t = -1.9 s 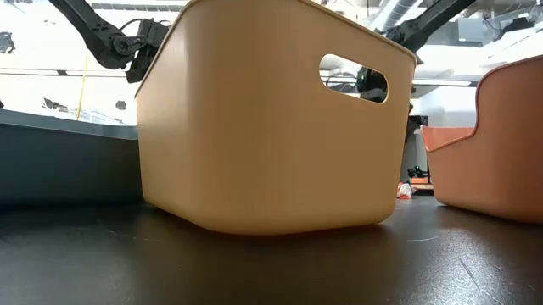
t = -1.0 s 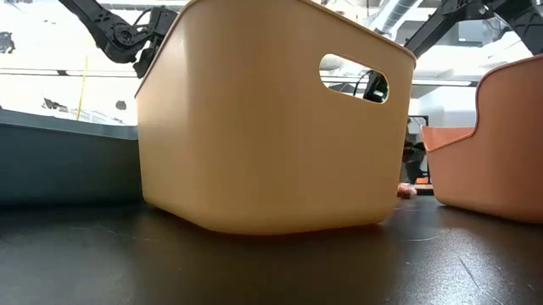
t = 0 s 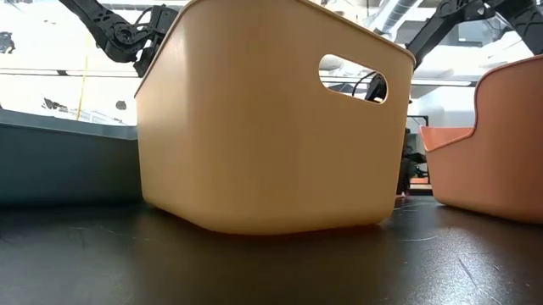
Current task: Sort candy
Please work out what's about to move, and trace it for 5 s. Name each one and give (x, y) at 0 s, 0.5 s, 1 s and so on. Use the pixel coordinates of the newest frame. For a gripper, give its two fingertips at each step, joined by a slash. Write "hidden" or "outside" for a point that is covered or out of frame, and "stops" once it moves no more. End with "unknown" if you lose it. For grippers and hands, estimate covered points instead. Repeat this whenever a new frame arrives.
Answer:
orange and white candy packet: (401, 190) hidden (464, 73) (499, 58) hidden hidden hidden hidden hidden hidden hidden
left gripper: (199, 117)/(212, 113) (212, 86)/(225, 82) (234, 75)/(247, 71) (254, 72)/(268, 68) (252, 72)/(272, 68) (250, 72)/(276, 68) outside outside outside outside outside
right gripper: (397, 194)/(406, 195) (405, 140)/(413, 141) (464, 79)/(474, 81) (505, 70)/(518, 70) (503, 82)/(522, 82) (501, 93)/(526, 93) (477, 105)/(493, 105) (453, 116)/(460, 117) (427, 136)/(436, 137) (400, 157)/(414, 158) (373, 178)/(392, 180)

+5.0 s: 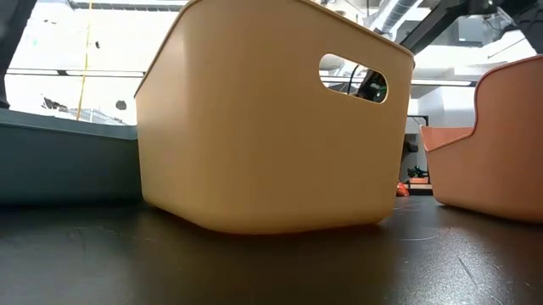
right gripper: (373, 178)/(392, 180) (360, 174)/(380, 176) (346, 170)/(367, 172) (346, 175)/(367, 176) (349, 181)/(371, 183) (351, 183)/(373, 185) (348, 166)/(370, 168) (351, 182)/(373, 183) (357, 193)/(368, 193) (364, 152)/(373, 153) (372, 99)/(380, 101)

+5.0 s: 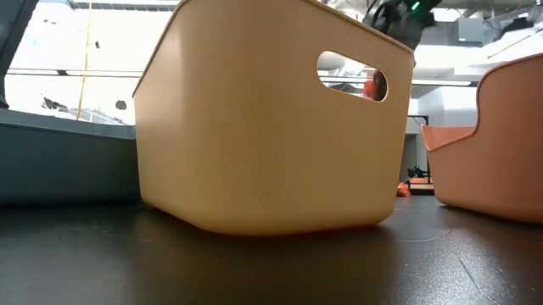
orange candy packet: (372, 90) (437, 16) (488, 44) hidden hidden hidden hidden hidden hidden hidden hidden
orange and white candy packet: (400, 190) (400, 190) (400, 190) (400, 190) (400, 190) (401, 190) (401, 190) (401, 181) (429, 142) (465, 102) (501, 62)
right gripper: (372, 99)/(380, 101) (437, 22)/(448, 22) (490, 45)/(503, 44) (447, 98)/(454, 98) (396, 142)/(411, 142) (388, 169)/(403, 167) (390, 191)/(402, 188) (392, 180)/(400, 179) (424, 144)/(433, 142) (465, 108)/(475, 106) (506, 72)/(518, 70)

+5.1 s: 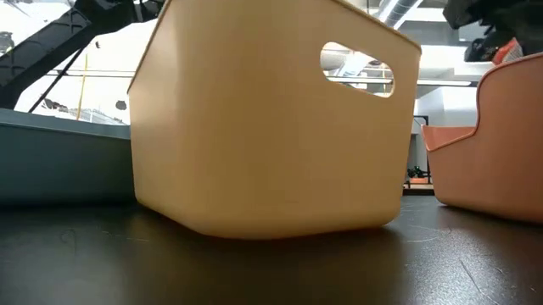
right gripper: (514, 64)/(526, 63) (511, 87)/(529, 85) (507, 89)/(533, 88) (503, 90)/(527, 88) (482, 94)/(501, 90) (461, 98)/(474, 91) (380, 110)/(399, 112) (380, 137)/(400, 139) (361, 168)/(382, 169) (366, 187)/(386, 188) (367, 190)/(386, 191)

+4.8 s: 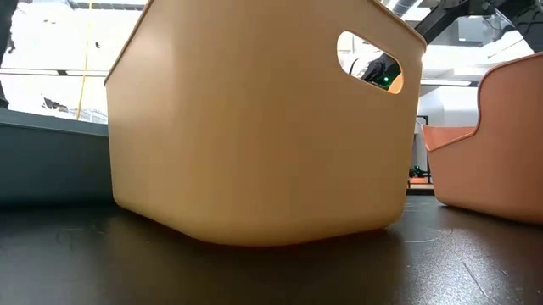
right gripper: (367, 190)/(386, 191) (367, 190)/(386, 191) (366, 190)/(385, 191) (363, 190)/(382, 191) (367, 191)/(384, 192) (378, 193)/(393, 194) (380, 195)/(390, 195) (381, 195)/(389, 195) (371, 178)/(378, 179) (363, 145)/(371, 146) (372, 112)/(379, 113)

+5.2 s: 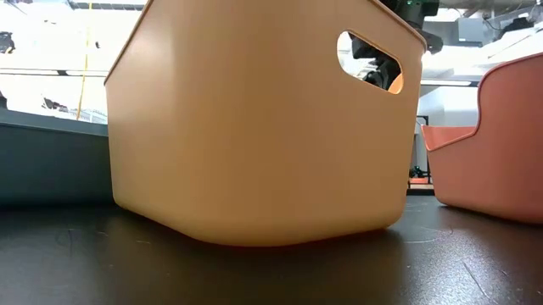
tan plastic bin: (263, 106) (263, 106) (263, 106) (263, 106) (263, 106) (263, 106) (263, 106) (263, 106) (260, 107) (248, 113) (238, 117)
right gripper: (378, 102)/(386, 103) (408, 75)/(416, 76) (437, 48)/(447, 50) (465, 32)/(476, 33) (492, 55)/(504, 55) (441, 67)/(455, 67) (390, 79)/(406, 79) (346, 87)/(363, 86) (331, 80)/(346, 78) (321, 88)/(335, 88) (314, 95)/(327, 97)

